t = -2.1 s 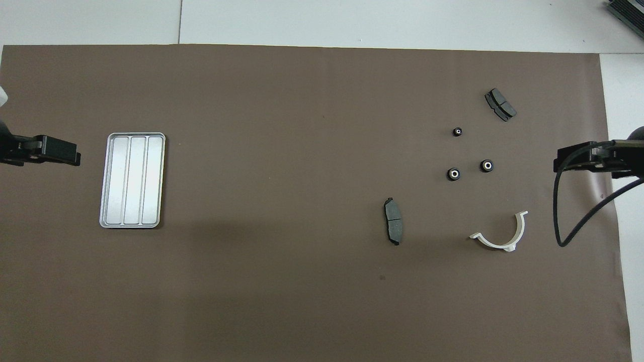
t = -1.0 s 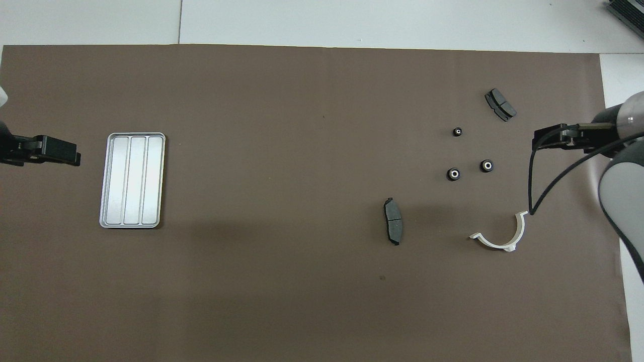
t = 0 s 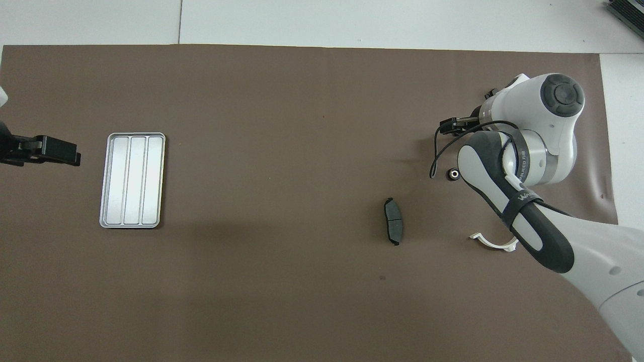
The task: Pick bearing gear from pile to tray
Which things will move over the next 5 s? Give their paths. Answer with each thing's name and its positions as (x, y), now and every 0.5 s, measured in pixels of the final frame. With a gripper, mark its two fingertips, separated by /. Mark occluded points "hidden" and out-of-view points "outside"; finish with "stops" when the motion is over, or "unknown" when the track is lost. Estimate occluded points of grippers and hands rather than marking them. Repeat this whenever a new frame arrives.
small black bearing gear: (457, 132) (457, 132) (457, 132) (457, 132) (455, 128) (452, 121) hidden hidden hidden (290, 179) (290, 179)
robot's left gripper: (74, 158)/(20, 159) (74, 158)/(20, 159) (74, 158)/(20, 159) (74, 158)/(20, 159) (74, 158)/(20, 159) (74, 158)/(20, 159) (74, 158)/(20, 159) (74, 158)/(20, 159) (74, 158)/(20, 159) (76, 161)/(22, 161) (165, 161)/(116, 159)
robot's right gripper: (479, 129)/(445, 130) (477, 132)/(447, 133) (466, 134)/(452, 135) (466, 135)/(452, 135) (465, 135)/(457, 135) (451, 122)/(442, 122) (349, 153)/(340, 151) (298, 174)/(290, 171) (294, 179)/(285, 177) (325, 164)/(292, 155) (429, 127)/(390, 125)

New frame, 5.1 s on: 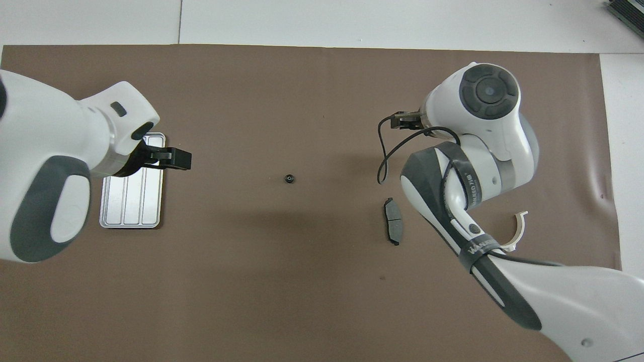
small black bearing gear: (290, 179) (290, 179) hidden hidden hidden hidden (183, 128) (152, 135) (152, 145) (152, 147) hidden
black bearing gear with silver hub: hidden hidden (486, 166) (486, 166) (486, 166) hidden hidden hidden hidden hidden (306, 175)
robot's left gripper: (183, 162)/(136, 160) (264, 167)/(223, 166) (300, 172)/(264, 172) (302, 169)/(273, 170) (291, 175)/(282, 175) (255, 155)/(246, 157) (169, 127)/(160, 129) (148, 135)/(139, 136) (154, 139)/(138, 142) (158, 133)/(126, 137) (185, 138)/(149, 139)
robot's right gripper: (444, 124)/(405, 125) (505, 136)/(470, 146) (497, 155)/(467, 167) (497, 158)/(476, 166) (490, 161)/(478, 166) (491, 157)/(480, 161) (448, 139)/(434, 141) (350, 167)/(336, 164) (311, 167)/(299, 163) (315, 172)/(299, 169) (375, 142)/(337, 138)

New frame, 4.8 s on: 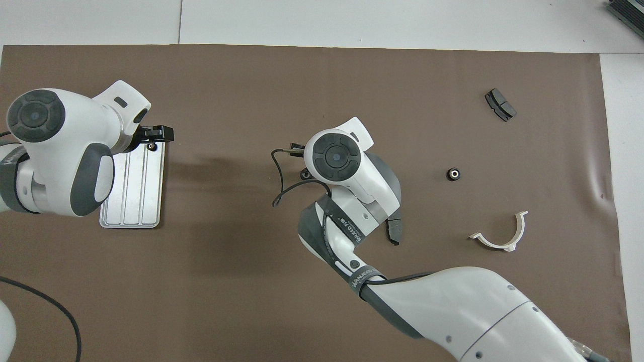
black bearing gear with silver hub: (306, 175) (306, 175) (306, 175) hidden hidden hidden (261, 156) (183, 149) (145, 157) (143, 170) (143, 172)
black bearing gear with silver hub: (454, 174) hidden hidden (454, 174) (454, 174) (454, 174) (453, 171) hidden hidden hidden (306, 172)
robot's left gripper: (165, 136)/(129, 139) (238, 150)/(203, 151) (312, 173)/(280, 175) (320, 165)/(291, 166) (319, 170)/(293, 171) (309, 174)/(297, 174) (253, 156)/(239, 157) (176, 149)/(162, 152) (140, 154)/(127, 157) (146, 165)/(133, 168) (153, 161)/(117, 168)
robot's right gripper: (337, 158)/(304, 152) (431, 132)/(392, 137) (472, 147)/(439, 160) (470, 166)/(440, 179) (466, 170)/(445, 179) (461, 172)/(447, 177) (459, 170)/(447, 174) (435, 145)/(421, 146) (348, 162)/(334, 159) (311, 172)/(299, 168) (325, 170)/(294, 162)

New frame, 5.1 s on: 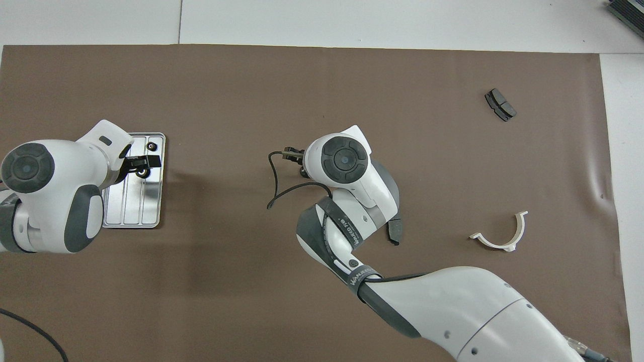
black bearing gear with silver hub: (306, 172) (306, 172) (306, 172) hidden hidden hidden hidden hidden (225, 137) (157, 144) (131, 155)
robot's left gripper: (153, 161)/(116, 167) (195, 157)/(155, 159) (278, 161)/(239, 163) (323, 168)/(288, 170) (319, 158)/(284, 160) (318, 166)/(286, 168) (309, 166)/(296, 167) (293, 162)/(280, 163) (211, 137)/(197, 139) (144, 137)/(130, 139) (128, 150)/(114, 151)
robot's right gripper: (331, 165)/(297, 156) (429, 117)/(390, 111) (507, 114)/(462, 106) (604, 144)/(549, 139) (620, 170)/(565, 164) (616, 171)/(561, 165) stops

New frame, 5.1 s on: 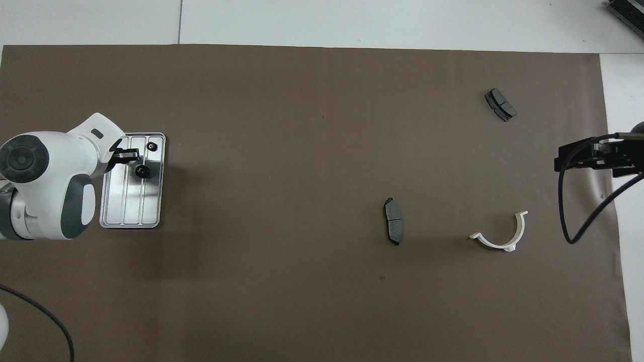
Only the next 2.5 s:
robot's left gripper: (130, 153)/(116, 154) (139, 153)/(101, 154) (123, 142)/(81, 143) (117, 129)/(69, 130) (90, 156)/(35, 155) (84, 153)/(30, 154)

